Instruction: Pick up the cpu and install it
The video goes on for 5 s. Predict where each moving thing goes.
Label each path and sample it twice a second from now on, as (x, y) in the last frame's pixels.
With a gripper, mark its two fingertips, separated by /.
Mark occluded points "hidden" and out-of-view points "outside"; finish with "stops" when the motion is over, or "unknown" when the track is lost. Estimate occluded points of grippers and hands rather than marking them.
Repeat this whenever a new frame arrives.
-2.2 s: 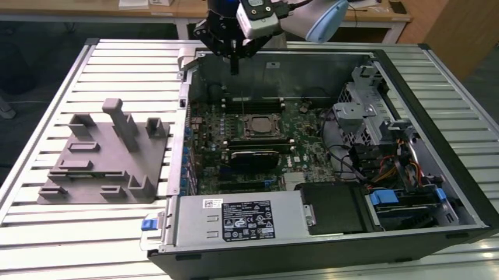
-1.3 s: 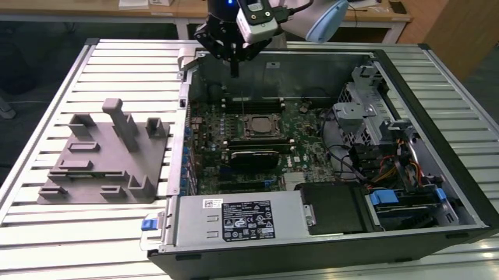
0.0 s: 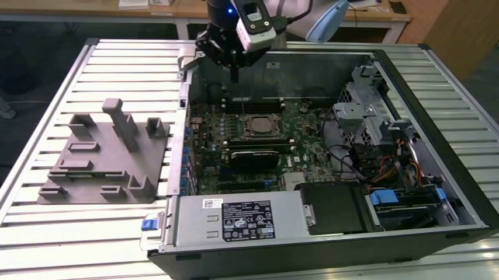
gripper: (236, 86)/(235, 86) (236, 88)/(235, 88) (236, 90)/(235, 90) (236, 92)/(235, 92) (236, 95)/(235, 95) (235, 97)/(235, 97) (235, 99)/(235, 99) (235, 100)/(235, 100) (235, 103)/(235, 103) (235, 106)/(235, 106) (235, 110)/(235, 110)

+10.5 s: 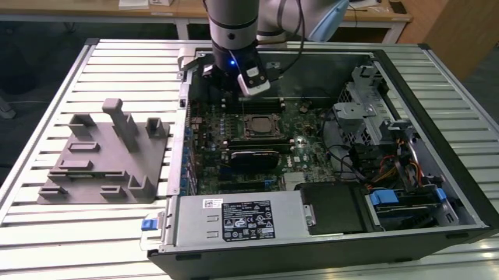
metal CPU socket lever: (242, 103) (246, 103) (251, 105) (257, 108) stops
gripper: (236, 103)/(236, 103) (242, 103)/(241, 103) (249, 103)/(249, 103) (255, 103)/(255, 103) (259, 105)/(259, 105) (260, 107)/(259, 107) stops

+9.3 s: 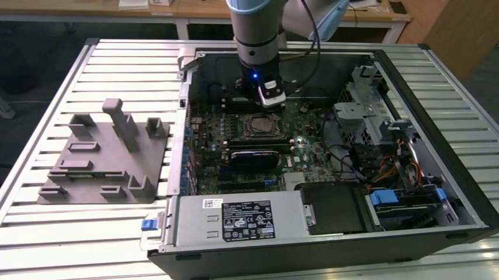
gripper: (264, 113)/(264, 113) (264, 113)/(264, 113) (265, 115)/(265, 115) (266, 116)/(266, 116) (266, 116)/(266, 116) (266, 114)/(266, 114) (267, 112)/(266, 112) (267, 112)/(266, 112) (266, 116)/(265, 116) (264, 119)/(264, 119) (264, 124)/(263, 124)

